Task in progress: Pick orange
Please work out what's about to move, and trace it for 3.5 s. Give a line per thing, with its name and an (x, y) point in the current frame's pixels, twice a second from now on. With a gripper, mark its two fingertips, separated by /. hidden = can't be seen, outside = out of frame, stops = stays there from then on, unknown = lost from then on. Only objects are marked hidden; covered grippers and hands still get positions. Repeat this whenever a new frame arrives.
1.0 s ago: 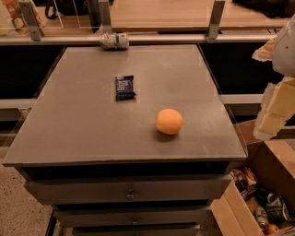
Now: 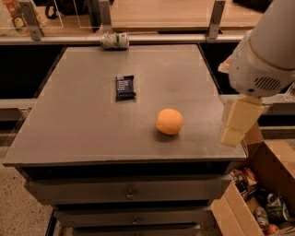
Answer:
orange: (169, 122) (169, 122) (169, 122) (169, 121) (169, 118) (168, 114) (172, 103) (177, 93)
robot gripper: (229, 144)/(221, 69) (210, 149)/(206, 78) (191, 154)/(190, 88) (178, 154)/(179, 95) (174, 144)/(176, 98) (171, 133)/(172, 102) (174, 120)/(175, 93) (177, 111)/(179, 83)

